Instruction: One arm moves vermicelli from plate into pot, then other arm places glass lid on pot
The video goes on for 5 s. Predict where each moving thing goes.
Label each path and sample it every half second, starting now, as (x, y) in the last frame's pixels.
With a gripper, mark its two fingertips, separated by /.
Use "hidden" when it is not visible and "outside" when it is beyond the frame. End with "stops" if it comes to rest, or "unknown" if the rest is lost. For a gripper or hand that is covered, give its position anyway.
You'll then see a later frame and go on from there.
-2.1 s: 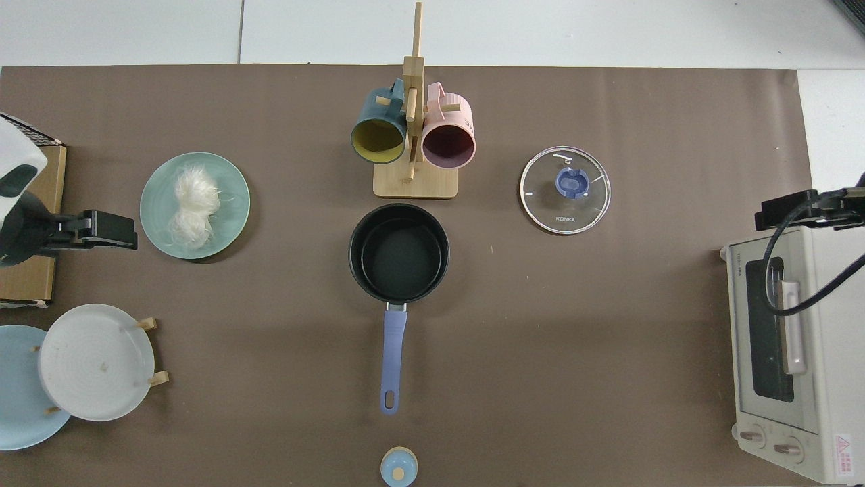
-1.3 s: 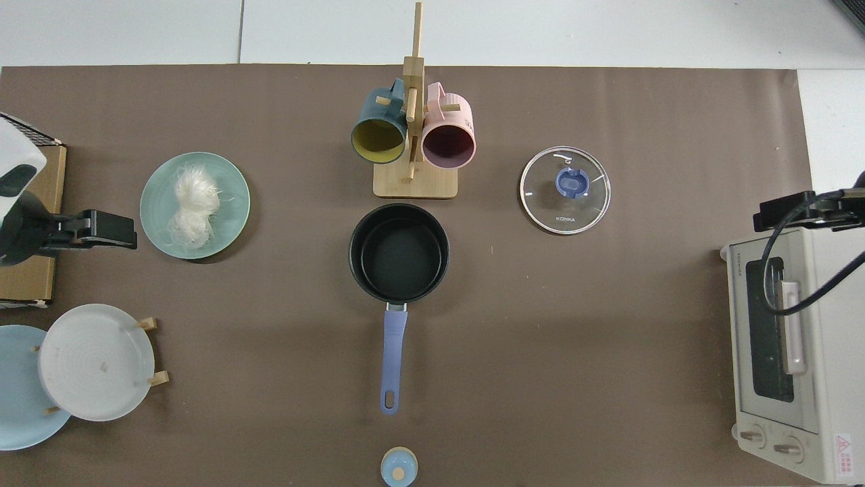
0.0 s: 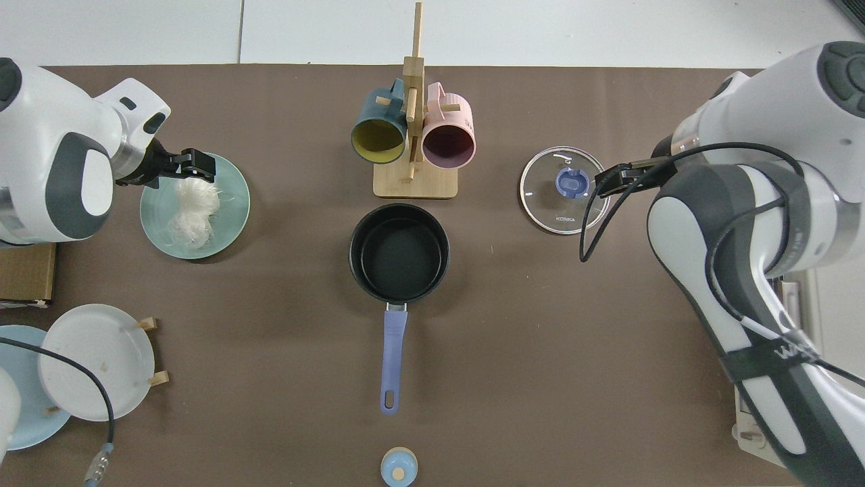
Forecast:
white vermicelli bundle: (195, 207) (195, 207) (195, 207) (195, 210) (192, 209) (241, 215) (356, 256) (390, 264) (405, 265) (403, 263) (401, 257)
glass lid with blue knob: (565, 191) (565, 191) (565, 191) (565, 191) (565, 191) (564, 188) (572, 179) (588, 179) (606, 197) (607, 218) (580, 226)
robot's left gripper: (211, 177)/(159, 183) (218, 185)/(167, 187) (225, 196)/(176, 197) (217, 200)/(191, 201) (209, 192)/(187, 196) (258, 190)/(233, 198) (372, 226)/(348, 233) (409, 237)/(387, 243) (419, 242)/(398, 248) (418, 248)/(396, 253) (398, 220)/(347, 233)
robot's right gripper: (660, 185)/(604, 191) (608, 177)/(558, 181) (603, 180)/(556, 184) (595, 184)/(549, 186) (590, 184)/(548, 186) (580, 182)/(551, 183) (586, 173)/(564, 173) (608, 165)/(583, 167) (624, 192)/(599, 193) (623, 213)/(598, 215) (597, 219)/(571, 220)

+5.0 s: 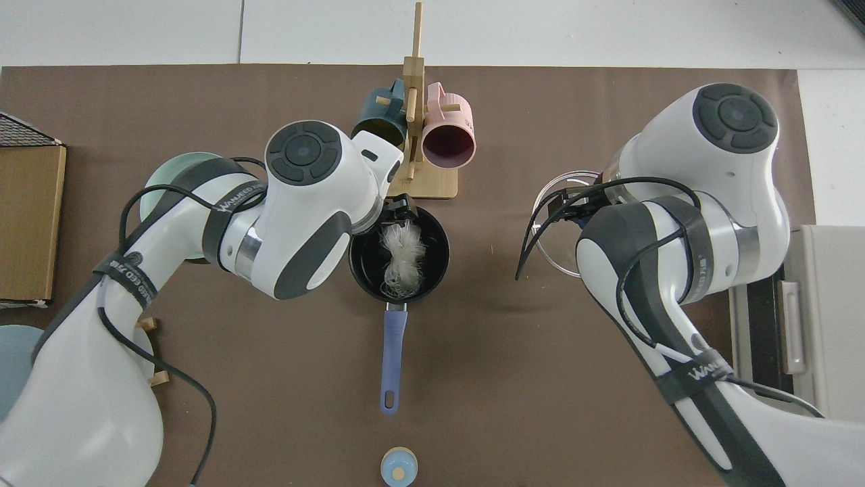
glass lid with blue knob: (585, 225) (502, 253) (428, 270) (400, 256) stops
robot's left gripper: (400, 222)/(350, 234) (306, 218)/(242, 229) (147, 236)/(75, 238) (131, 238)/(59, 239) stops
robot's right gripper: (599, 219)/(574, 219) (526, 246)/(500, 243) (446, 274)/(420, 269) (416, 255)/(393, 250) (412, 249)/(389, 244) (411, 248)/(388, 243) (419, 246)/(380, 237) (433, 236)/(378, 223) (565, 186)/(502, 182) (710, 154)/(645, 151) (812, 181)/(738, 180)

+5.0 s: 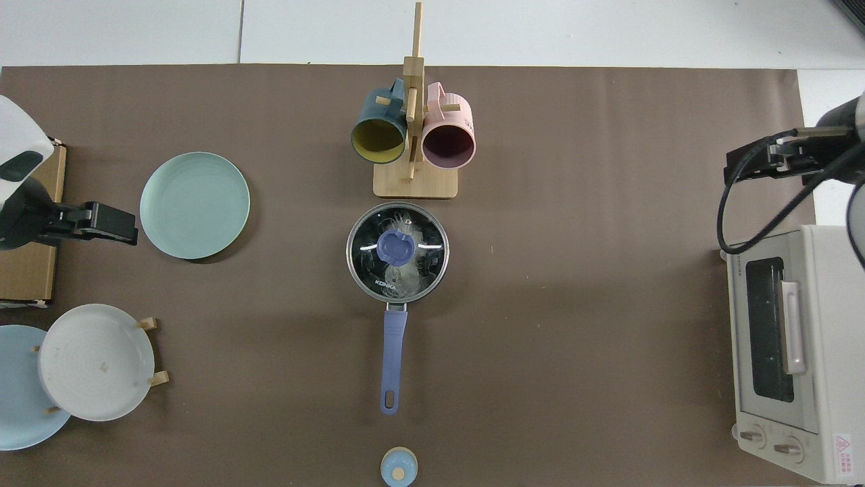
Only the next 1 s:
robot's right gripper: (807, 178)/(734, 178) (846, 241)/(771, 238) outside/(795, 244)

